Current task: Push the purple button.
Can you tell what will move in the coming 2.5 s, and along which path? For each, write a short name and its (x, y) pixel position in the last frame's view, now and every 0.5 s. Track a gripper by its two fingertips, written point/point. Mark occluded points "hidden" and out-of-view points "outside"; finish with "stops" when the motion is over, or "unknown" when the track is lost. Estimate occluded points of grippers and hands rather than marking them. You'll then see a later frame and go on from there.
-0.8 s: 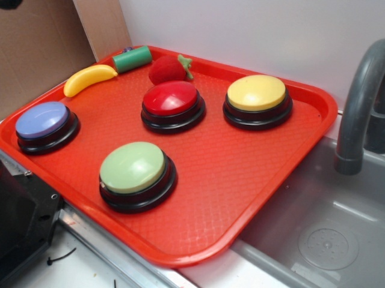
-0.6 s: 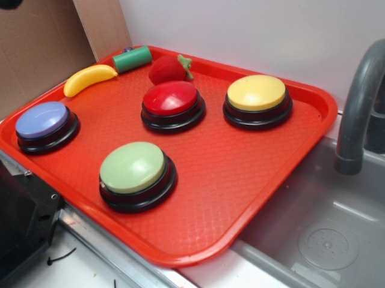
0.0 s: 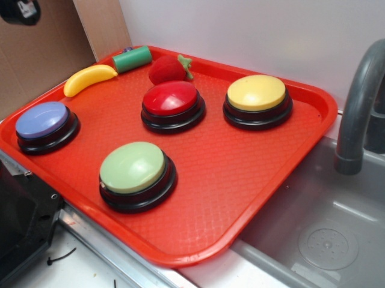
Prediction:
robot's right gripper: outside/(31, 20) (27, 74)/(62, 82) (48, 104)/(74, 119) (50, 105)/(73, 122) (39, 65)/(63, 79) (35, 52)/(60, 66)

